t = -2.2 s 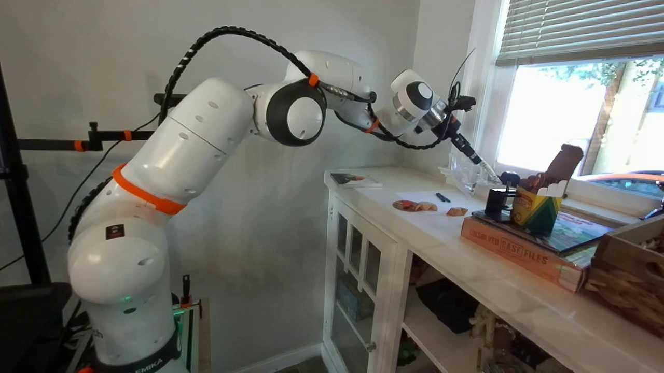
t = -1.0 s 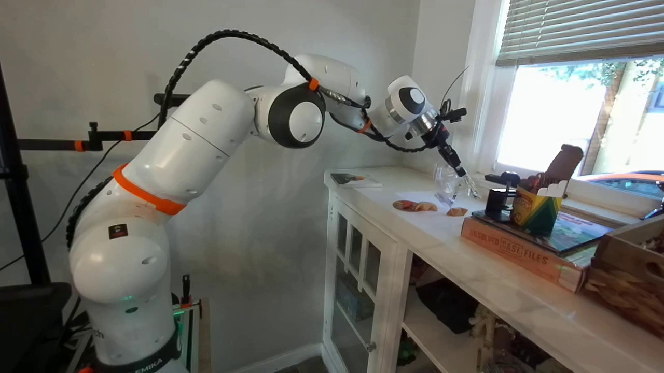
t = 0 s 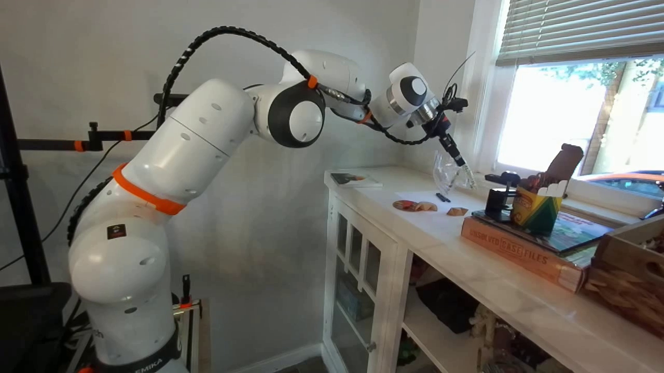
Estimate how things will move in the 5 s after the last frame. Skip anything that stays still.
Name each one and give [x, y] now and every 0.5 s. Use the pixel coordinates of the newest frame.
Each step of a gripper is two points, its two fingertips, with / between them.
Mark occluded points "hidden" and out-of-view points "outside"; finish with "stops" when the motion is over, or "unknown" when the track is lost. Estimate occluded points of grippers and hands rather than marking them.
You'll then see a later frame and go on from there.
clear plastic bag: [451, 173] [451, 173] [451, 174] [451, 174] [449, 176] [448, 177] [440, 179] [433, 181] [433, 184] [437, 190] [442, 196]
thin green pencil: [469, 174] [469, 175] [468, 176] [468, 178] [466, 179] [465, 180] [455, 184] [447, 188] [445, 192] [446, 198] [448, 204]
small white tube: [471, 182] [470, 183] [470, 184] [469, 185] [468, 186] [467, 187] [455, 192] [445, 196] [442, 202] stops
gripper: [463, 165]/[463, 165] [463, 165]/[463, 165] [454, 170]/[454, 170] [471, 165]/[471, 166] [465, 167]/[465, 167] [462, 168]/[462, 168] [453, 173]/[453, 173] [448, 177]/[448, 177] [446, 177]/[446, 179] [448, 175]/[446, 182] [452, 176]/[448, 186]

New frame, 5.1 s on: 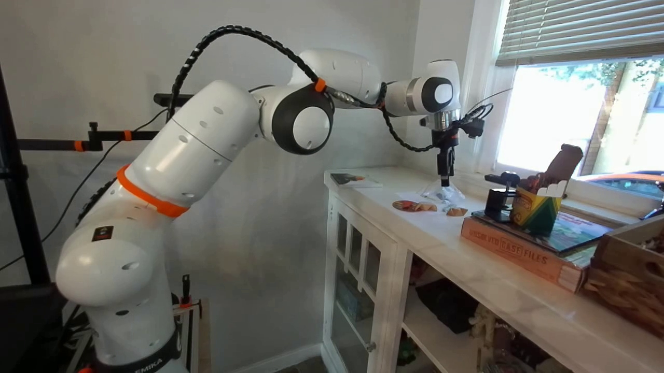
gripper: [451, 177]/[447, 187] [444, 186]/[442, 195] [446, 192]/[446, 203] [451, 192]/[451, 205] [453, 187]/[451, 199] [446, 199]/[443, 211] [450, 200]/[443, 212] [452, 201]/[443, 213] [451, 208]/[447, 212] [454, 203]/[446, 211] [458, 198]/[442, 210]

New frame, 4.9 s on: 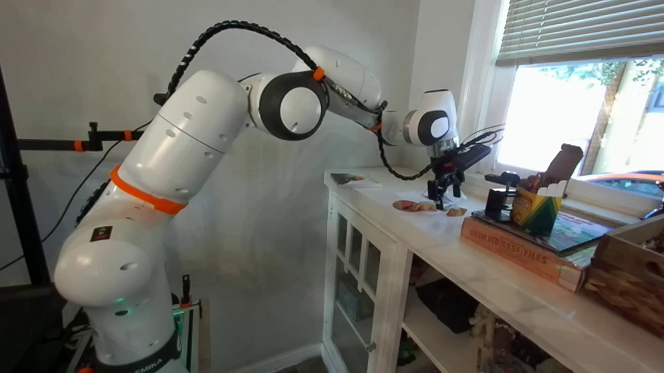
clear plastic bag: [444, 195] [444, 195] [443, 195] [443, 196] [441, 190] [444, 188] [455, 183] [468, 178] [476, 173] [483, 169] [482, 167]
thin green pencil: [448, 204] [448, 204] [448, 204] [448, 203] [447, 200] [450, 196] [462, 191] [475, 185] [483, 180] [491, 174] [490, 172]
small white tube: [441, 203] [441, 203] [441, 203] [441, 203] [441, 199] [443, 197] [455, 193] [468, 189] [476, 186] [482, 182] [482, 181]
gripper: [457, 198]/[442, 210] [458, 198]/[443, 209] [454, 202]/[449, 206] [452, 204]/[452, 204] [458, 190]/[457, 190] [463, 183]/[463, 183] [474, 172]/[474, 172] [483, 161]/[483, 161] [489, 154]/[489, 154] [492, 148]/[492, 148] [489, 146]/[489, 147]

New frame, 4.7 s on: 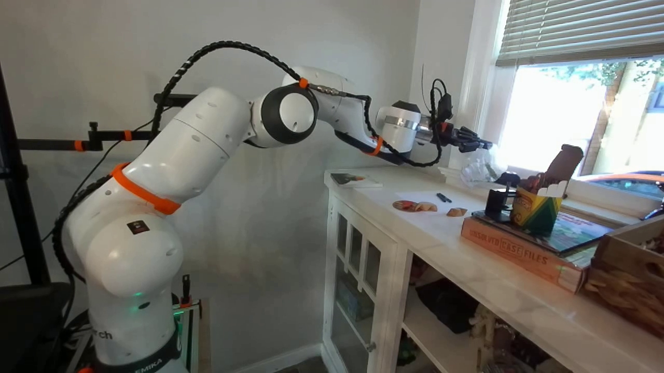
clear plastic bag: [482, 168] [482, 166] [481, 165] [478, 158] [477, 159] [478, 166] [480, 166] [480, 163] [478, 173] [476, 186] [474, 198]
thin green pencil: [491, 173] [490, 172] [490, 170] [491, 162] [485, 170] [470, 191] [464, 201] [457, 206] stops
small white tube: [482, 181] [481, 180] [480, 178] [475, 172] [468, 178] [453, 196] [442, 207] stops
gripper: [491, 145]/[491, 145] [489, 147]/[489, 147] [490, 141]/[490, 141] [489, 132]/[489, 132] [490, 127]/[490, 127] [484, 139]/[484, 139] [486, 137]/[486, 137] [488, 134]/[488, 134] [488, 136]/[489, 138] [486, 133]/[484, 143] [479, 123]/[477, 139]

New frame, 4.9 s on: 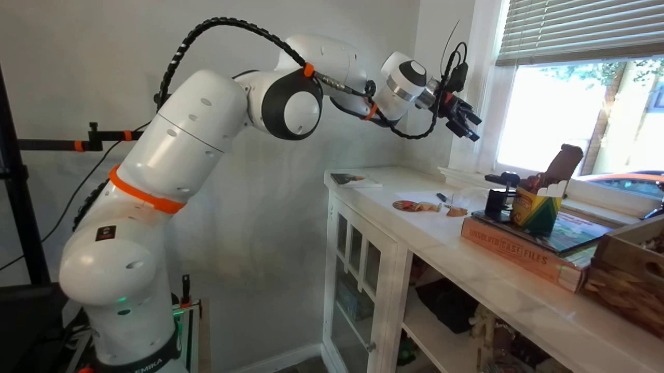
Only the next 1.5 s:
gripper: [481, 123]/[479, 138] [457, 131]/[455, 148] [430, 142]/[427, 157] [404, 153]/[403, 162]

